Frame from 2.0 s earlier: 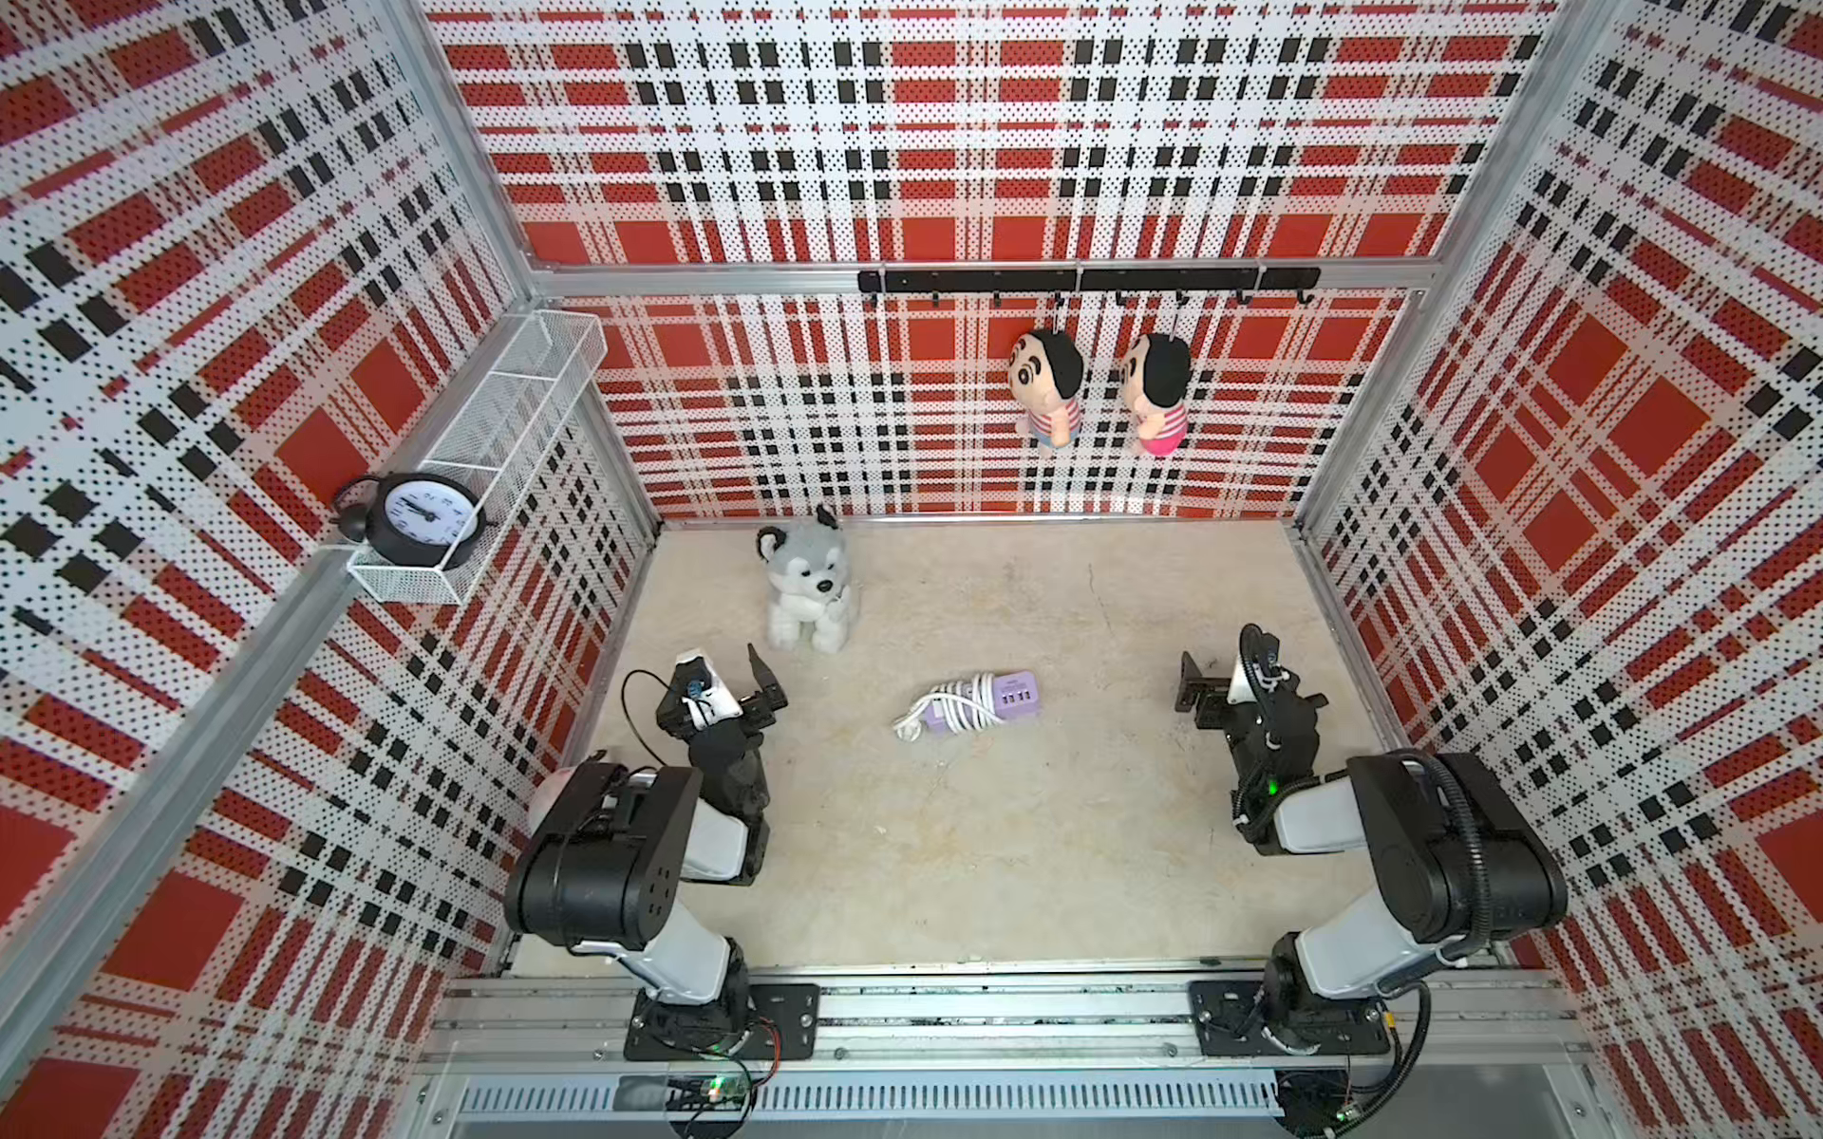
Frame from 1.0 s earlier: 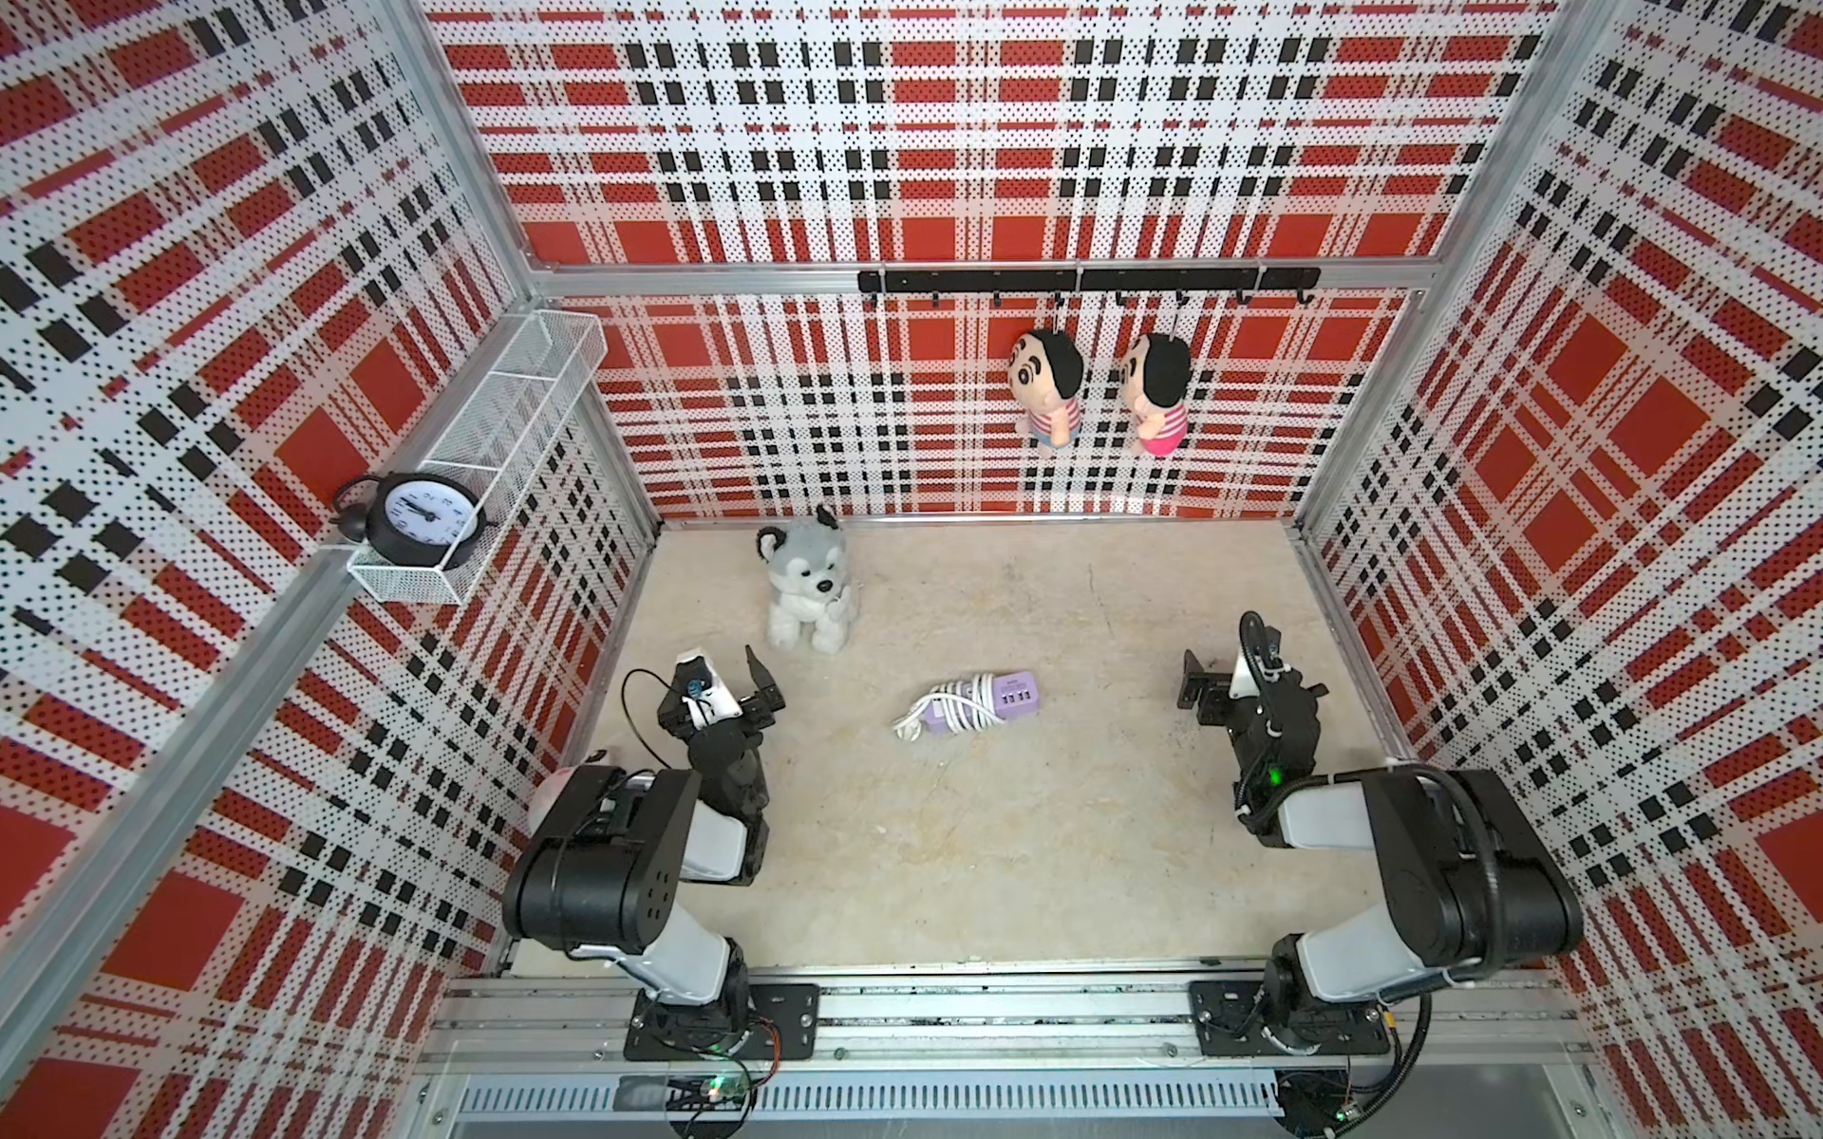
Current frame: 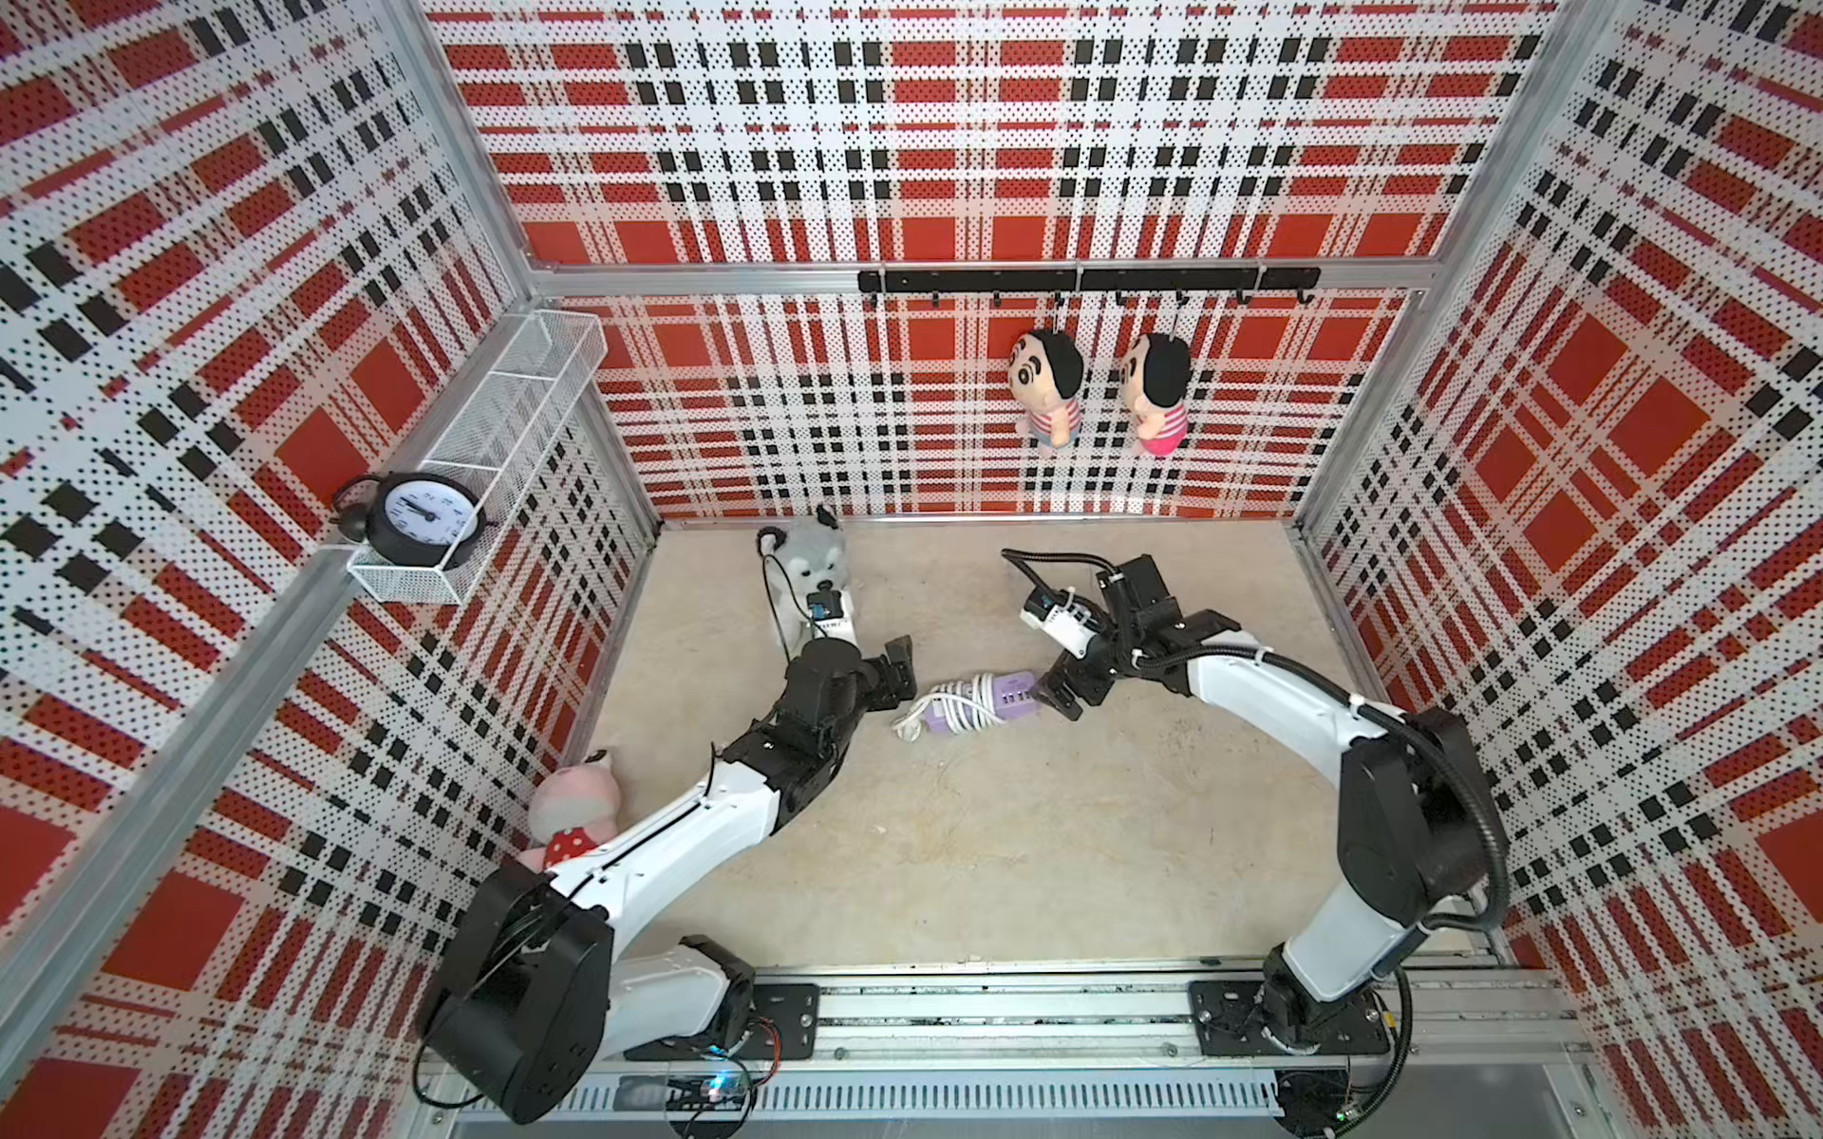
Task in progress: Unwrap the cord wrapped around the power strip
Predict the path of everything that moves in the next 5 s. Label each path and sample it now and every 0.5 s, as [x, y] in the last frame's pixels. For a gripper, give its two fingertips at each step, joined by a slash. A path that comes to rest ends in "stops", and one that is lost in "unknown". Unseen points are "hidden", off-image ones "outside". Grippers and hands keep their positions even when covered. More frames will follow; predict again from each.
white cord with plug: [951, 706] [951, 706] [950, 703] [950, 704] [951, 701] [949, 674] [943, 652] [946, 674] [949, 682] [939, 688] [935, 694]
robot's left gripper: [847, 650]/[907, 641] [817, 677]/[868, 659] [810, 677]/[852, 658] [809, 681]/[848, 661] [821, 691]/[847, 674] [868, 719]/[894, 695] [929, 710]/[944, 689] [918, 685]/[926, 666] [925, 677]/[928, 660] [921, 678]/[922, 668] [915, 681]/[923, 674]
robot's right gripper: [1034, 692]/[1069, 640] [1016, 697]/[1024, 638] [1005, 733]/[1007, 684] [1010, 744]/[1013, 713] [1015, 743]/[1023, 710] [998, 725]/[1011, 692] [983, 712]/[999, 683] [991, 736]/[1005, 706] [994, 739]/[1009, 707] [979, 731]/[1008, 672] [963, 653]/[969, 646]

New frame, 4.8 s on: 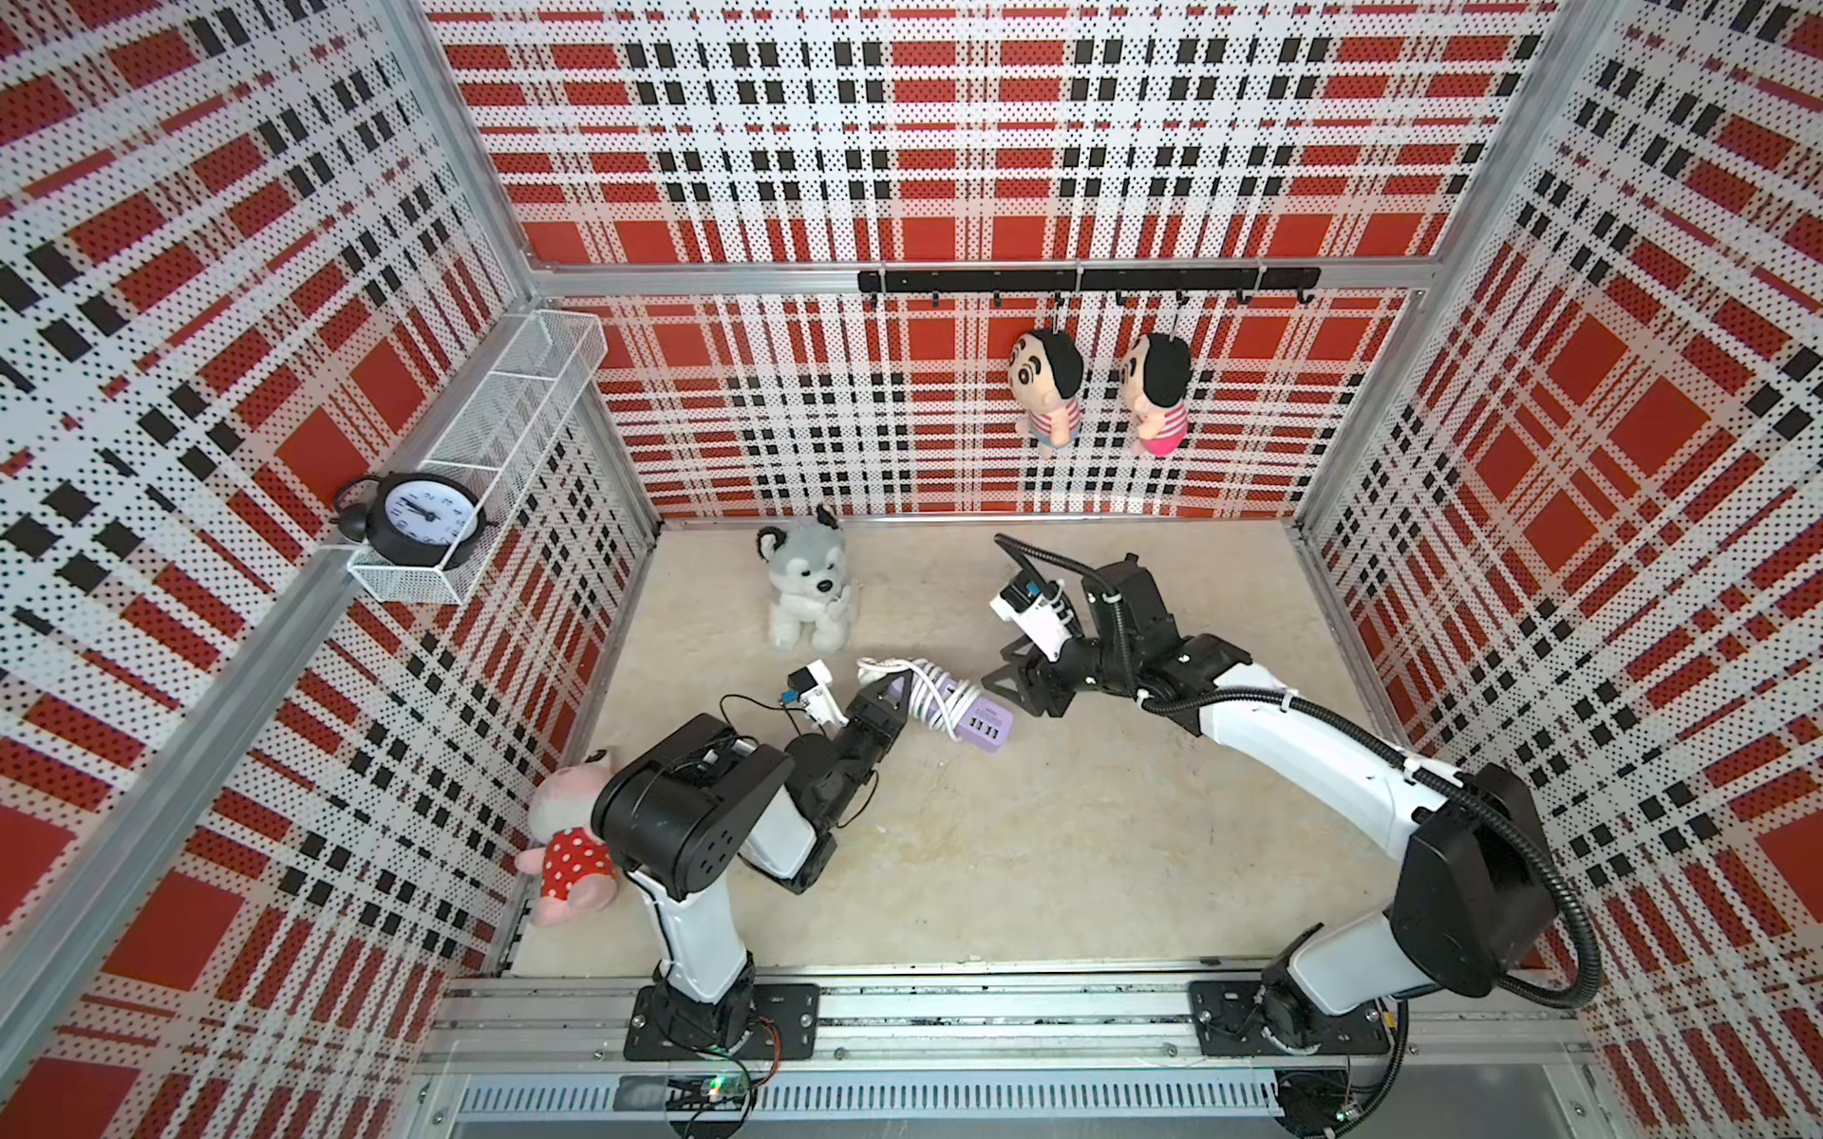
white cord with plug: [929, 695] [946, 692] [946, 700] [946, 709] [947, 707] [949, 700] [949, 698] [952, 706] [958, 702] [964, 698] [973, 686]
robot's left gripper: [906, 681]/[910, 671] [929, 669]/[939, 666] [942, 673]/[953, 673] [925, 692]/[934, 688] [927, 683]/[937, 680] [930, 680]/[940, 677] [931, 675]/[942, 673] [922, 683]/[932, 681] [925, 679]/[934, 678] [932, 681]/[941, 680] [941, 656]/[953, 657]
robot's right gripper: [983, 683]/[1003, 656] [943, 676]/[949, 670] [944, 683]/[945, 681] [967, 677]/[968, 676] [951, 683]/[958, 678] [947, 684]/[948, 683] [942, 690]/[944, 688] [955, 685]/[958, 683] [965, 675]/[968, 675] [977, 671]/[979, 671] [988, 647]/[991, 645]

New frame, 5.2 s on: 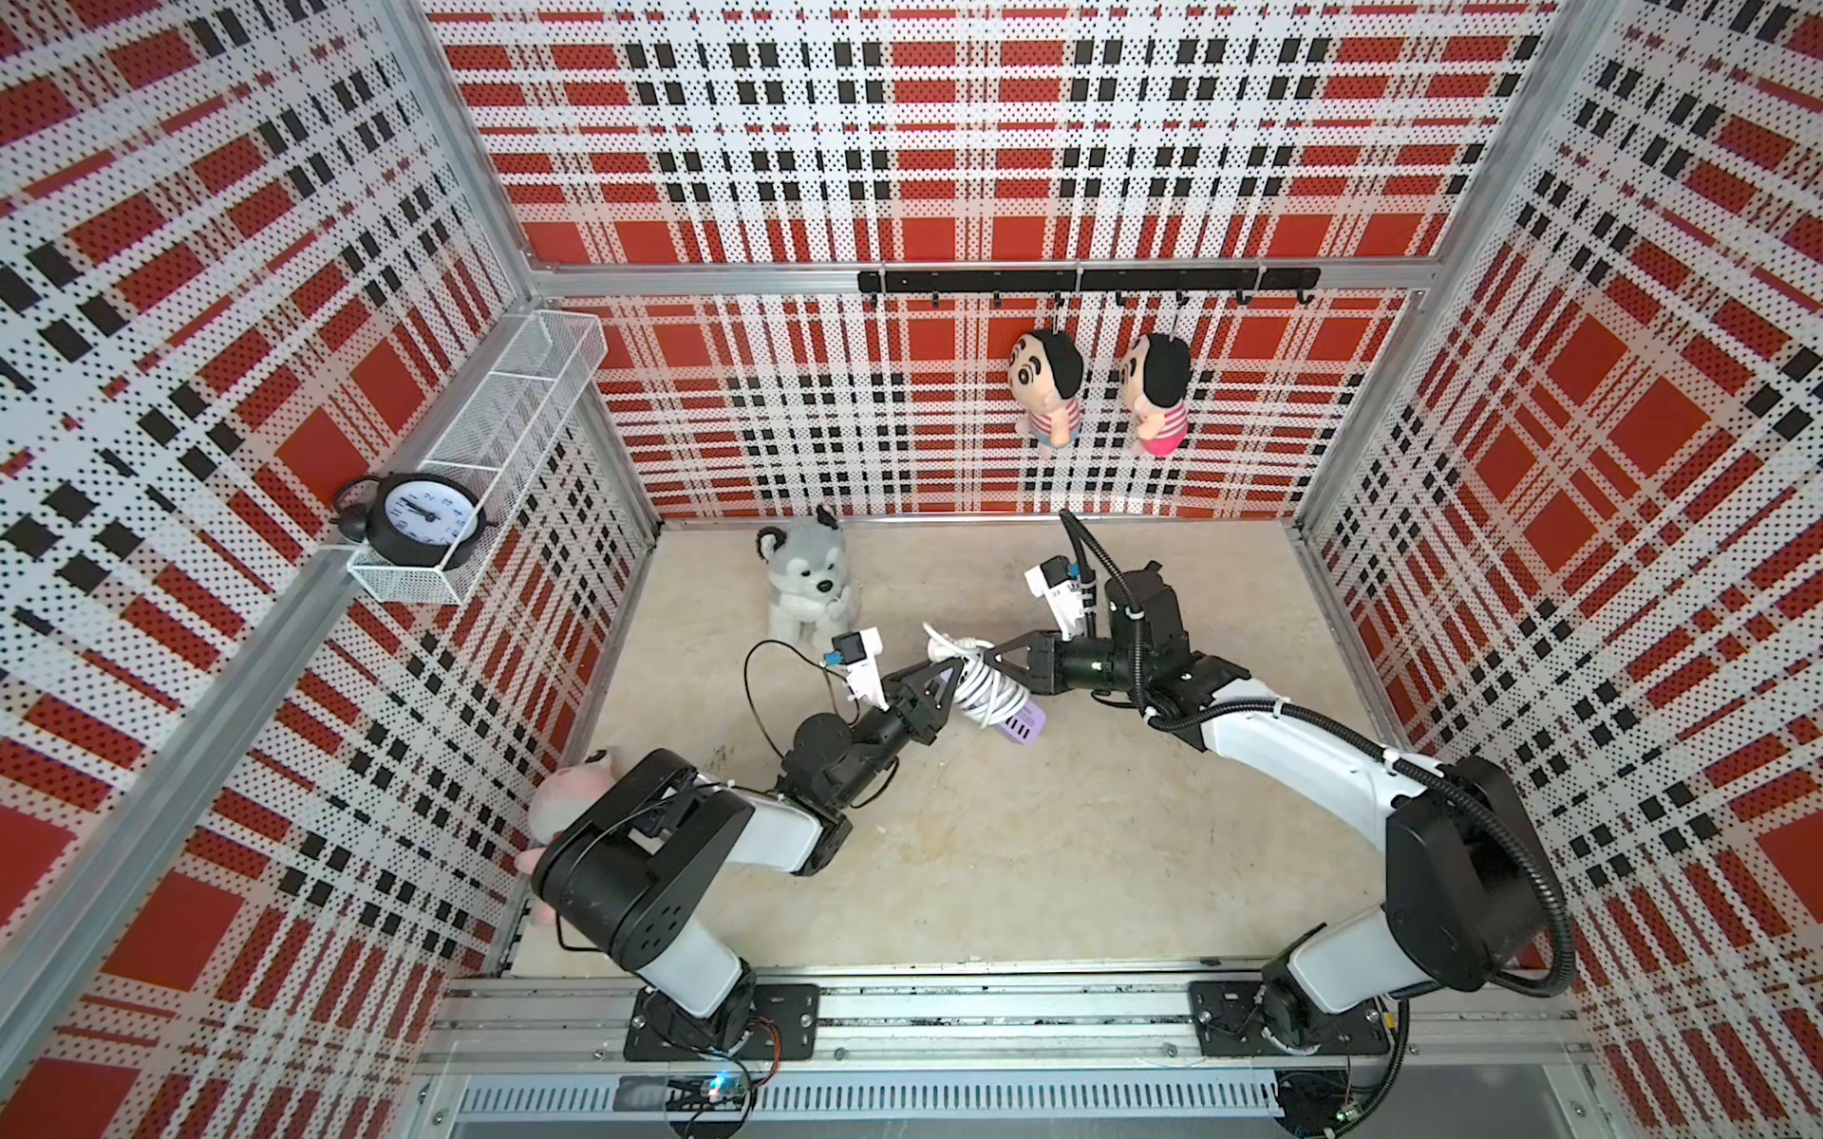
robot's left gripper: [943, 660]/[956, 661] [948, 665]/[960, 666] [950, 694]/[963, 695] [962, 670]/[969, 674] [971, 658]/[977, 665] [974, 648]/[990, 664] [910, 623]/[949, 635] [932, 607]/[952, 603] [939, 621]/[956, 614] stops
robot's right gripper: [993, 650]/[995, 649] [994, 657]/[997, 657] [1017, 621]/[1049, 604] [1020, 712]/[1032, 685] [993, 731]/[997, 701] [993, 717]/[993, 703] [991, 692]/[1000, 677] stops

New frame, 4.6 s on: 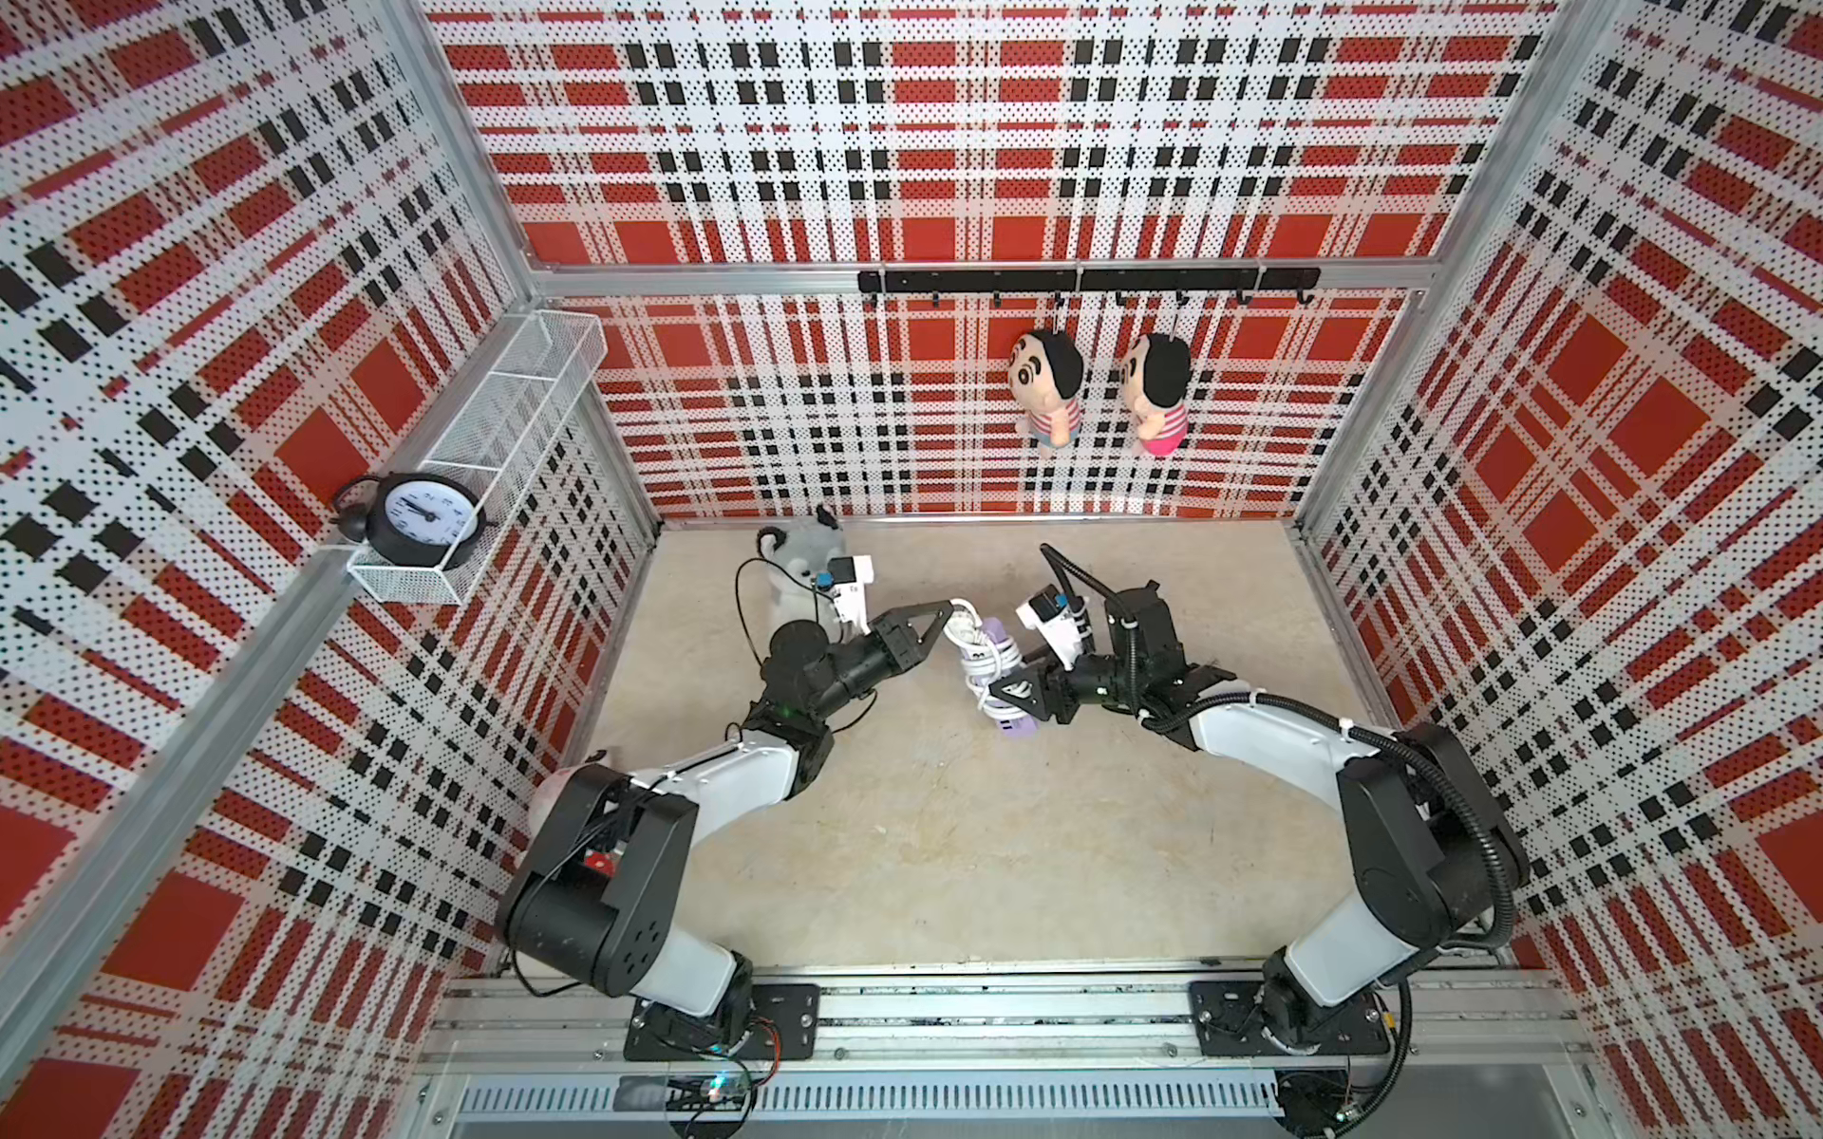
robot's left gripper: [948, 611]/[952, 608] [952, 622]/[952, 620] [951, 619]/[950, 618] [950, 614]/[957, 606] [945, 608]/[957, 605] [968, 623]/[983, 631] [985, 652]/[994, 658] [964, 652]/[972, 656] [965, 659]/[967, 660] [963, 670]/[974, 667] [978, 690]/[993, 688]
robot's right gripper: [991, 689]/[1004, 672] [990, 695]/[997, 683] [984, 691]/[986, 683] [977, 673]/[981, 659] [975, 672]/[977, 661] [978, 663]/[972, 658] [976, 664]/[970, 659] [972, 676]/[970, 666] [979, 675]/[982, 662] [1009, 608]/[1019, 597] [980, 604]/[989, 594]

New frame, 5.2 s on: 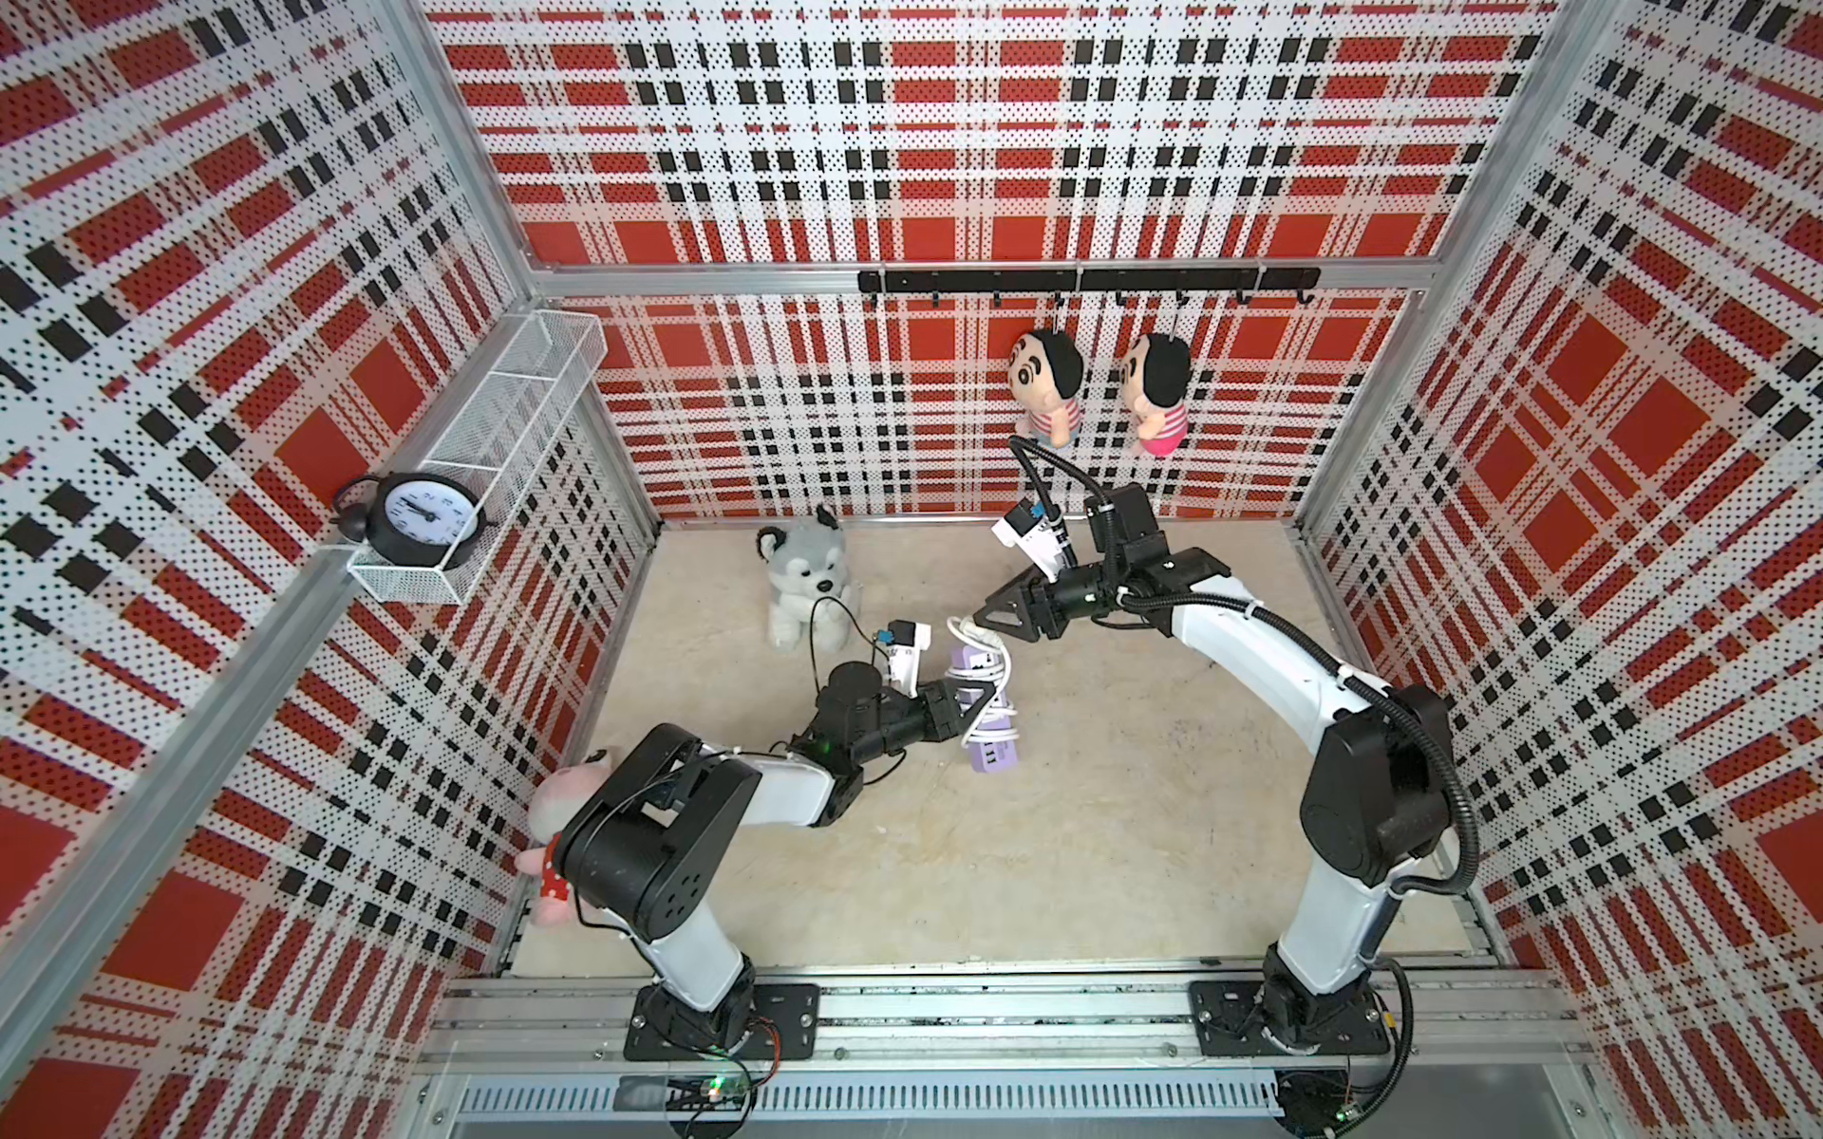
purple power strip: [986, 706] [986, 706] [983, 706] [980, 706] [975, 698] [965, 686] [931, 663] [906, 652] [914, 641] stops
white cord with plug: [983, 683] [983, 683] [980, 683] [980, 683] [977, 677] [971, 673] [954, 672] [946, 663] [949, 651] stops
robot's left gripper: [978, 691]/[994, 690] [978, 688]/[994, 688] [975, 690]/[992, 691] [975, 689]/[993, 691] [973, 688]/[991, 690] [958, 663]/[975, 662] [912, 645]/[926, 640] [883, 645]/[890, 639] [902, 624]/[907, 620] [910, 620]/[916, 615] [917, 618]/[922, 614]
robot's right gripper: [976, 619]/[988, 604] [972, 631]/[984, 617] [971, 634]/[983, 620] [971, 634]/[984, 620] [976, 624]/[982, 619] [1007, 621]/[1013, 616] [1039, 663]/[1046, 660] [1111, 610]/[1130, 611] [1073, 650]/[1103, 643] [1012, 685]/[1029, 687] [1006, 670]/[1007, 670]

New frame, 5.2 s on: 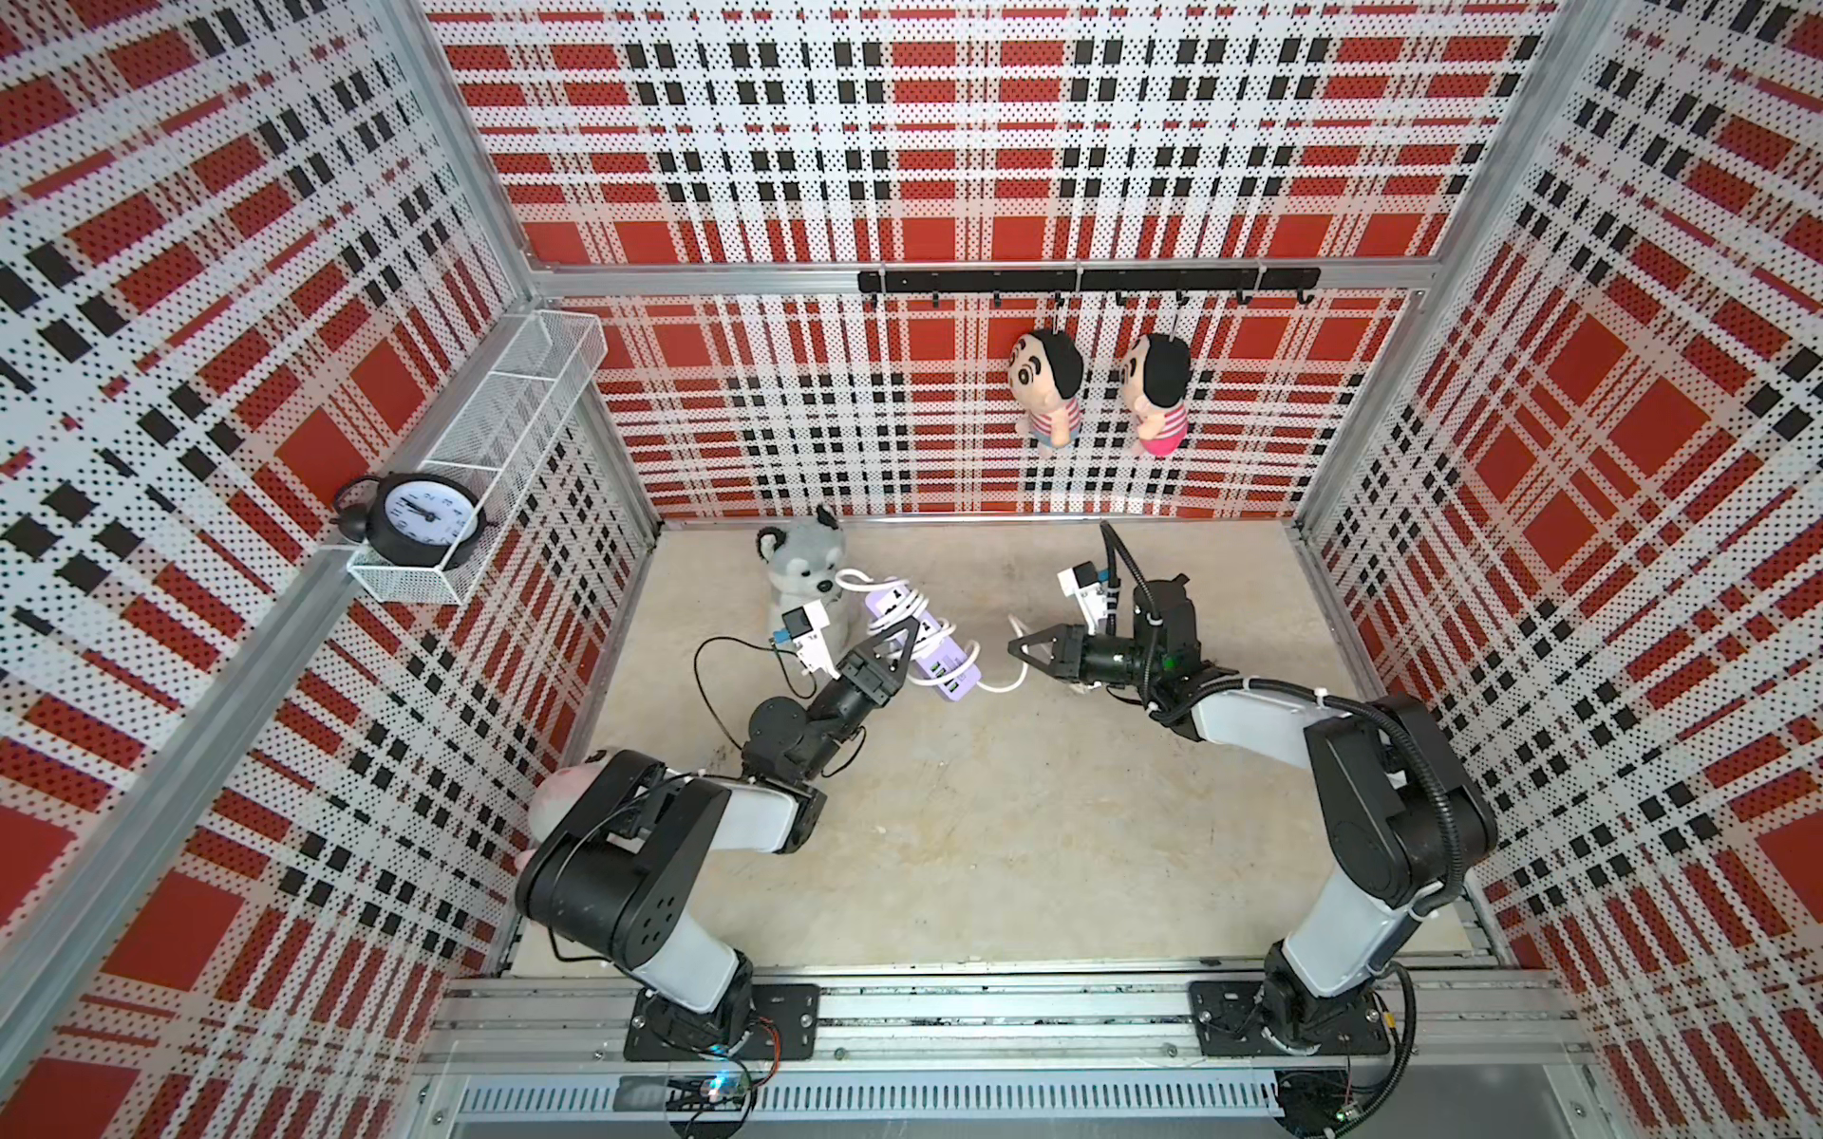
purple power strip: [923, 644] [887, 632] [889, 613] [871, 622] [855, 647] [913, 632] [924, 631] [934, 627] [936, 631] [950, 641] [954, 647]
white cord with plug: [940, 638] [930, 630] [936, 628] [934, 606] [955, 629] [997, 663] [1000, 663] [1003, 658] [1006, 662] stops
robot's left gripper: [908, 626]/[914, 622] [862, 622]/[870, 616] [879, 598]/[881, 591] [857, 609]/[856, 608] [825, 631]/[834, 628] [902, 616]/[911, 616] [912, 619]/[918, 615] [920, 610]/[924, 606] [902, 626]/[908, 618] [892, 628]/[894, 620] [884, 624]/[885, 618]
robot's right gripper: [1013, 646]/[1014, 647] [1049, 634]/[1051, 633] [1062, 663]/[1065, 664] [1118, 611]/[1121, 612] [1169, 606]/[1183, 610] [998, 649]/[1014, 644] [971, 648]/[976, 648] [957, 658]/[959, 658] [969, 657]/[971, 658] [983, 668]/[984, 668] [986, 679]/[986, 679]

